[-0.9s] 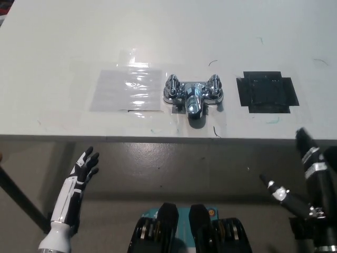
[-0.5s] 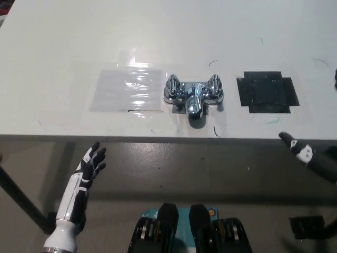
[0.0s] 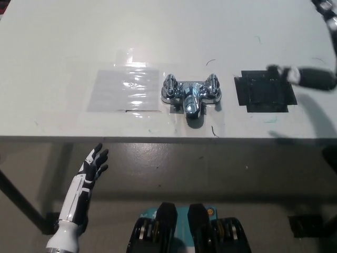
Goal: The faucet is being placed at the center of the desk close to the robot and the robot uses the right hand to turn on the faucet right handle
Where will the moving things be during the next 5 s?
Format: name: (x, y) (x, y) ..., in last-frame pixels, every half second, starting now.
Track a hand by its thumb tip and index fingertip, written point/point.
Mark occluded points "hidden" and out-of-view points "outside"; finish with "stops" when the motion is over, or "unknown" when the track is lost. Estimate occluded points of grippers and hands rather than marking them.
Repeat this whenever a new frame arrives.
chrome faucet lever handle: (213, 83) (214, 83) (216, 83) (216, 83) (216, 83) (216, 83) (217, 83) (218, 83) (219, 83) (221, 82) (223, 81)
left robot hand: (94, 164)/(101, 144) (101, 169)/(108, 150) (103, 177)/(110, 158) (104, 180)/(110, 161) (104, 182)/(111, 162) (104, 183)/(110, 164) (103, 183)/(110, 164) (103, 182)/(110, 163) (104, 181)/(110, 162) stops
right robot hand: (268, 69)/(310, 0) (216, 37)/(232, 0) (188, 57)/(185, 8) (185, 70)/(183, 30) (187, 77)/(186, 42) (199, 83)/(196, 48) (208, 89)/(206, 55) (211, 92)/(211, 59) (209, 94)/(215, 60) (214, 90)/(219, 62) (216, 89)/(220, 62)

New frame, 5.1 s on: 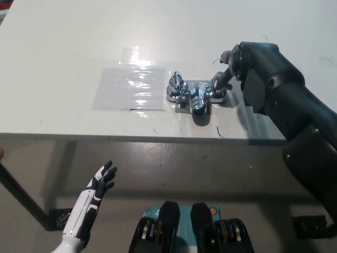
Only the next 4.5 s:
chrome faucet lever handle: (223, 81) (226, 79) (228, 76) (227, 75) stops
left robot hand: (104, 180)/(111, 161) (103, 181)/(110, 162) (103, 181)/(110, 162) (103, 181)/(110, 162) (104, 178)/(111, 159) (106, 168)/(113, 150) (108, 153)/(115, 134) (106, 139)/(113, 120) (96, 148)/(103, 129) (88, 168)/(96, 150)
right robot hand: (216, 89)/(221, 62) (221, 87)/(225, 60) (253, 81)/(259, 58) (278, 75)/(285, 50) (274, 70)/(283, 37) (266, 89)/(278, 50) (269, 124)/(289, 82) (255, 167)/(281, 117) (246, 198)/(275, 151) (253, 219)/(285, 175)

